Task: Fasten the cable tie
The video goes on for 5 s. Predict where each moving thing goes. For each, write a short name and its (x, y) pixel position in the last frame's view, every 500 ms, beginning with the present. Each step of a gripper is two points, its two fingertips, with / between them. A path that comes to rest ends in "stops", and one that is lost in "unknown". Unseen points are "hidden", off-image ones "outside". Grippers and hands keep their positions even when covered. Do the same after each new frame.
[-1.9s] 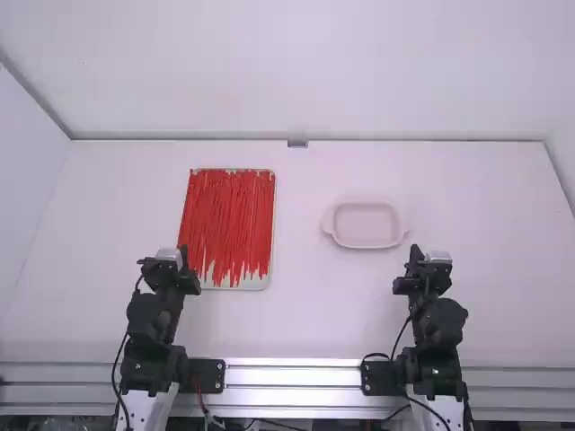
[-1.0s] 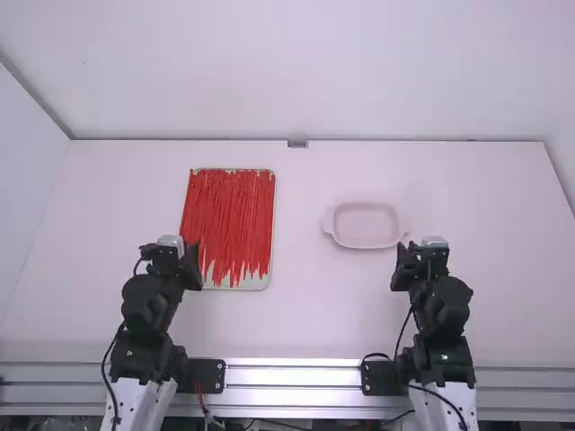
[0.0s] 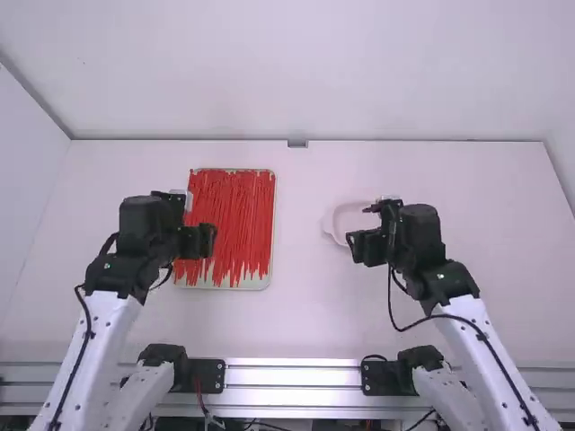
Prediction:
robot's left gripper: (185, 230)/(216, 231) (189, 224)/(225, 220) (196, 201)/(232, 197) (207, 172)/(240, 168) (212, 174)/(243, 171) (221, 182)/(244, 178) (228, 181)/(241, 179) (230, 184)/(240, 182) (230, 188)/(237, 186) stops
robot's right gripper: (347, 236)/(376, 230) (330, 235)/(364, 226) (314, 229)/(349, 215) (326, 218)/(363, 207) (327, 222)/(364, 211) (329, 224)/(367, 213) stops

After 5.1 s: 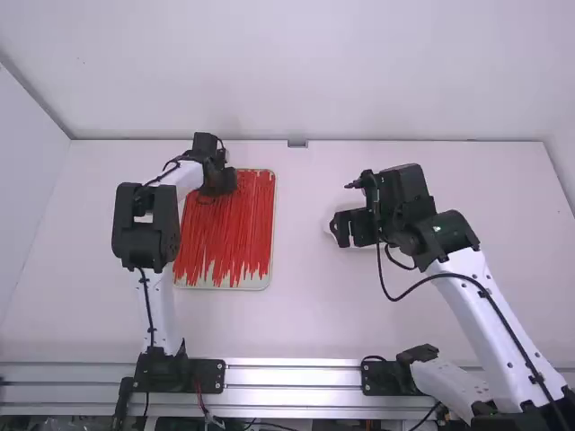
red cable tie: (221, 225) (221, 225) (221, 225) (221, 222) (222, 199) (220, 185) (216, 174) (206, 198) (218, 207) (254, 189) (276, 187)
robot's left gripper: (231, 188)/(234, 187) (231, 187)/(234, 186) (232, 187)/(233, 187) (231, 183)/(231, 183) (228, 152)/(228, 152) (223, 132)/(223, 132) (212, 104)/(212, 104) (198, 136)/(198, 136) (222, 147)/(222, 147) (265, 133)/(265, 133) (286, 133)/(286, 133)
robot's right gripper: (331, 226)/(368, 215) (331, 225)/(369, 215) (331, 225)/(368, 214) (330, 223)/(368, 213) (330, 222)/(368, 212) (329, 219)/(367, 209) (329, 216)/(366, 206) (325, 210)/(362, 199) (308, 202)/(340, 184) (291, 193)/(314, 161) (287, 196)/(301, 155)

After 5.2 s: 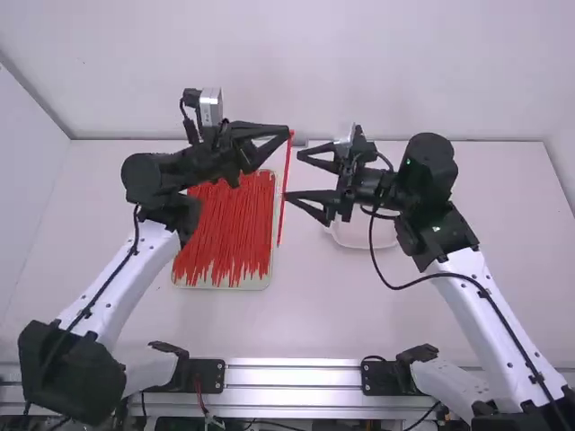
red cable tie: (285, 187) (295, 191) (306, 186) (306, 190) (304, 192) (306, 189) (301, 173) (292, 148) (314, 122) (335, 96) (356, 87)
robot's left gripper: (288, 131)/(288, 131) (292, 131)/(292, 131) (292, 125)/(291, 147) (296, 134)/(291, 163) (309, 150)/(307, 157) (309, 149)/(309, 149) (299, 127)/(299, 127) (287, 96)/(287, 96) (285, 84)/(284, 96) (282, 79)/(292, 108) (265, 66)/(282, 94)
robot's right gripper: (286, 197)/(297, 157) (287, 179)/(287, 179) (299, 172)/(299, 172) (295, 180)/(295, 180) (295, 182)/(295, 182) (295, 182)/(295, 182) (292, 202)/(296, 181) (290, 212)/(293, 191) (292, 204)/(292, 204) (311, 171)/(311, 171) (347, 120)/(347, 120)

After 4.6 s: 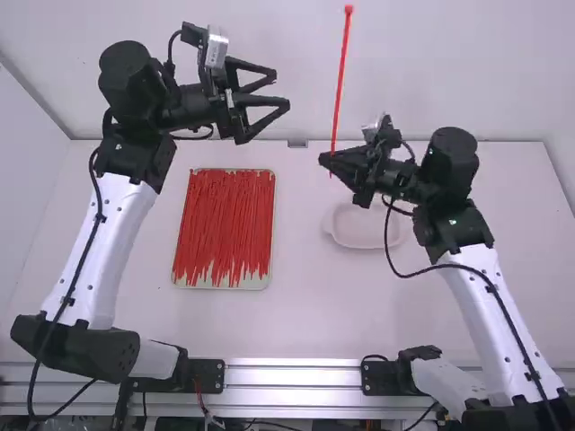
red cable tie: (340, 91) (360, 86) (380, 81) (370, 102) (349, 117) (331, 119) (319, 121) (309, 123) (300, 123) (291, 124) (281, 124)
robot's left gripper: (276, 74)/(288, 103) (265, 66)/(282, 94) (260, 73)/(280, 92) (255, 72)/(280, 88) (275, 84)/(302, 94) (280, 86)/(306, 92) (288, 85)/(302, 88) (294, 83)/(294, 83) (290, 80)/(298, 81) (291, 78)/(291, 78) (274, 72)/(274, 72)
robot's right gripper: (320, 158)/(320, 158) (349, 111)/(349, 111) (363, 125)/(363, 125) (375, 162)/(375, 162) (363, 176)/(363, 176) (351, 179)/(351, 179) (330, 181)/(330, 181) (328, 182)/(328, 182) (325, 180)/(325, 180) (325, 179)/(325, 179) (284, 192)/(320, 180)

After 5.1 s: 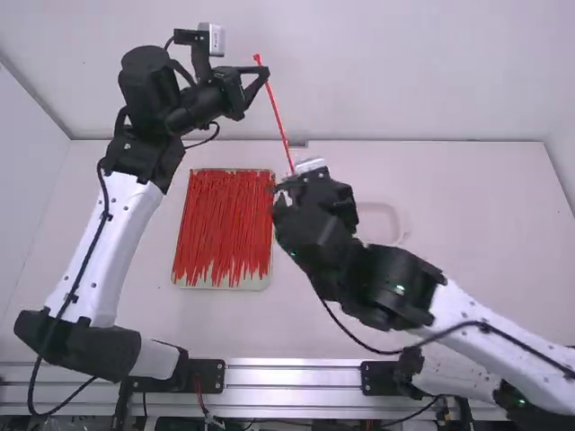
red cable tie: (279, 124) (281, 141) (282, 158) (284, 150) (293, 154) (299, 152) (295, 140) (284, 127) (274, 115) (275, 118) (282, 131)
robot's left gripper: (268, 71)/(268, 71) (281, 94)/(281, 94) (284, 117)/(284, 117) (283, 107)/(283, 107) (300, 108)/(300, 108) (300, 105)/(300, 106) (300, 91)/(300, 92) (294, 81)/(294, 81) (258, 57)/(258, 57) (254, 51)/(254, 51) (270, 68)/(270, 68)
robot's right gripper: (284, 194)/(325, 179) (316, 190)/(362, 163) (314, 156)/(357, 120) (312, 134)/(336, 99) (291, 169)/(292, 139) (289, 156)/(289, 156) (289, 151)/(289, 151) (287, 172)/(291, 122) (302, 173)/(314, 134) (307, 185)/(313, 130) (310, 186)/(309, 132)

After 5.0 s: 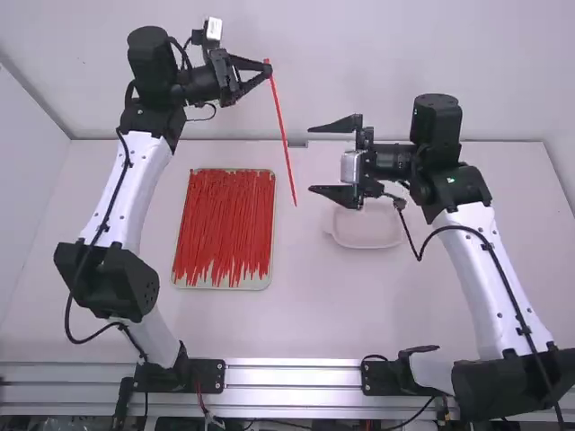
red cable tie: (282, 132) (282, 152) (288, 160) (289, 155) (290, 155) (290, 156) (288, 157) (287, 159) (286, 160) (285, 151) (287, 139)
robot's left gripper: (270, 68)/(270, 68) (277, 91)/(277, 91) (284, 95)/(284, 95) (283, 93)/(283, 93) (283, 93)/(283, 93) (283, 93)/(283, 93) (284, 93)/(284, 93) (284, 107)/(284, 107) (286, 112)/(286, 112) (286, 124)/(286, 124) (286, 120)/(286, 120)
robot's right gripper: (310, 186)/(309, 132) (297, 204)/(292, 170) (291, 203)/(288, 187) (290, 196)/(289, 194) (294, 193)/(293, 189) (292, 191)/(292, 189) (291, 192)/(291, 192) (289, 193)/(289, 193) (287, 196)/(287, 196) (280, 167)/(280, 167) (282, 151)/(282, 151)

